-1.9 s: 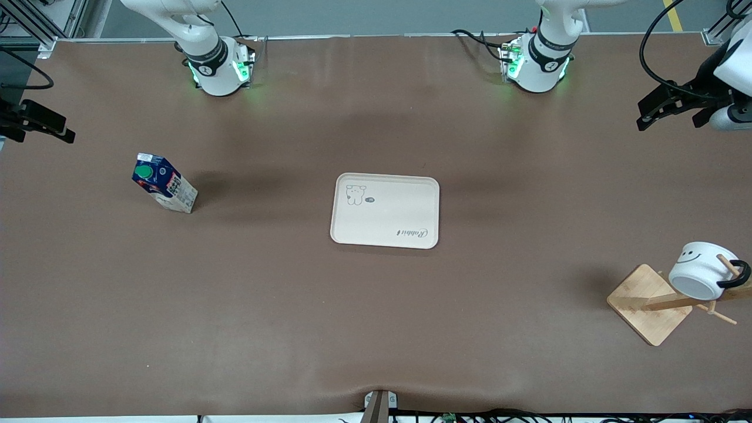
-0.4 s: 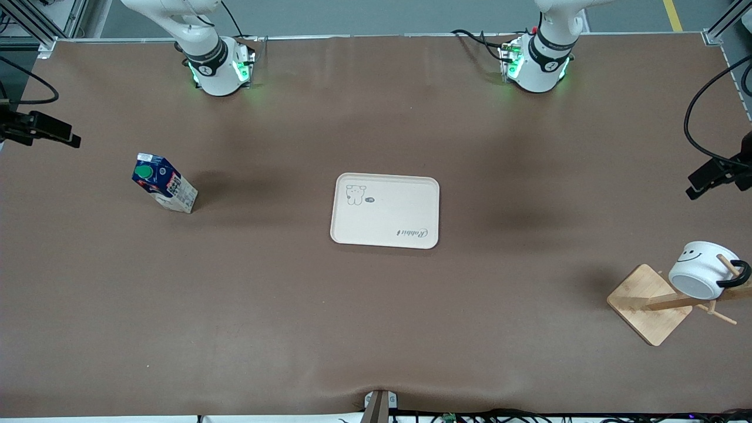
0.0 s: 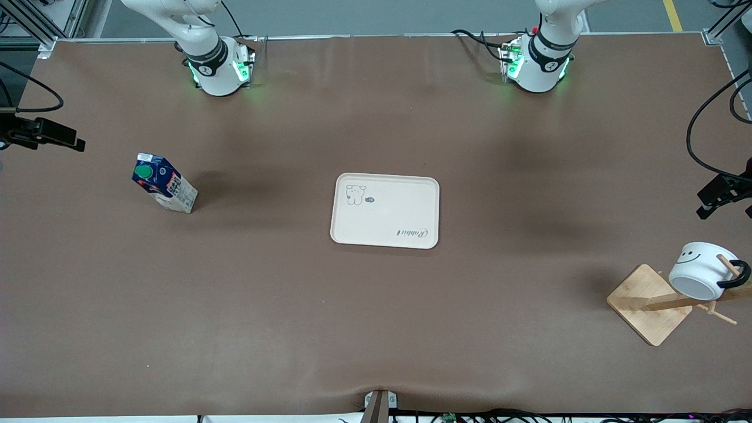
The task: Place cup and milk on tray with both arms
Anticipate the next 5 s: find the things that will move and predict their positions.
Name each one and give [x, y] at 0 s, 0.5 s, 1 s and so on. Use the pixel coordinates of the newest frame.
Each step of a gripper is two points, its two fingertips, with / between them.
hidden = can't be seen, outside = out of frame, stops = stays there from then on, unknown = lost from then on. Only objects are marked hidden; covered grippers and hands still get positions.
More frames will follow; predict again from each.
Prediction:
white smiley mug: [704, 270] [704, 270] [704, 271] [704, 273] [705, 275] [702, 276] [680, 265] [615, 250] [562, 243] hidden hidden
robot's left gripper: [702, 217]/[748, 216] [690, 236]/[731, 242] [694, 250]/[731, 255] [689, 259]/[715, 263] [681, 265]/[693, 267] [680, 268]/[684, 268] [666, 255]/[669, 256] [598, 242]/[601, 242] [499, 225]/[502, 225] [412, 206]/[415, 205] [394, 200]/[396, 199]
robot's right gripper: [39, 145]/[82, 147] [36, 145]/[80, 147] [36, 145]/[80, 147] [37, 146]/[80, 148] [37, 146]/[81, 148] [37, 146]/[81, 148] [36, 146]/[80, 148] [36, 146]/[79, 148] [45, 155]/[87, 157] [54, 168]/[97, 171] [79, 182]/[119, 184]

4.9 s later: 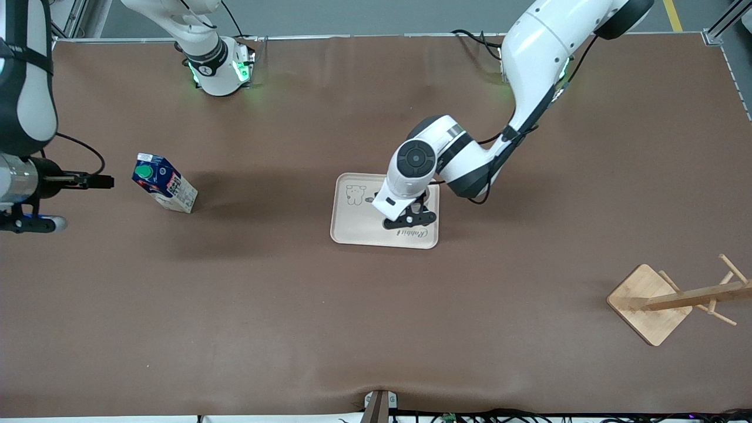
blue and white milk carton: [165, 183] [165, 183] [166, 183] [162, 178] [193, 175] [275, 180] [340, 190] [356, 194] stops
robot's left gripper: [395, 201]/[397, 200] [398, 194]/[400, 194] [404, 200]/[416, 198] [411, 209]/[444, 202] [499, 228]/[539, 217] [588, 209]/[637, 202] [632, 175]/[687, 169] [654, 152]/[710, 148] [655, 138]/[710, 133] [652, 137]/[706, 134] [640, 139]/[691, 136]
robot's right gripper: [70, 180]/[111, 182] [105, 185]/[141, 186] [133, 176]/[165, 178] [140, 169]/[162, 170] [156, 164]/[177, 164] [264, 167]/[287, 167] [340, 187]/[361, 189] [345, 188]/[368, 190] [328, 189]/[364, 192] [264, 204]/[301, 212] [135, 192]/[178, 202]

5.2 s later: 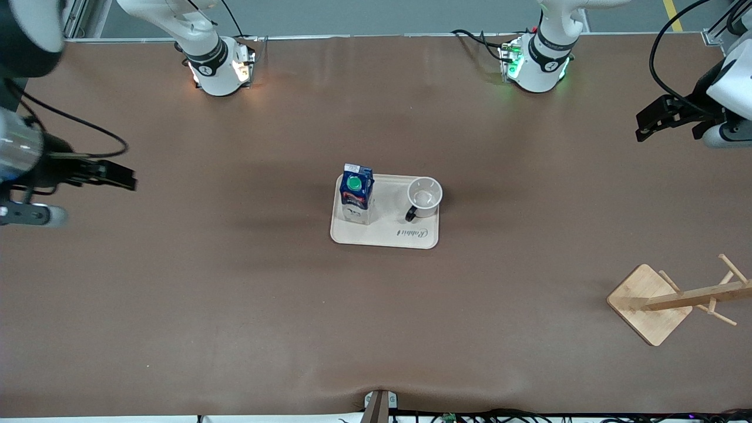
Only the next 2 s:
robot's right gripper: [83, 182]/[132, 185] [47, 173]/[90, 179] [34, 152]/[84, 156] [14, 138]/[65, 142] [14, 137]/[63, 141]

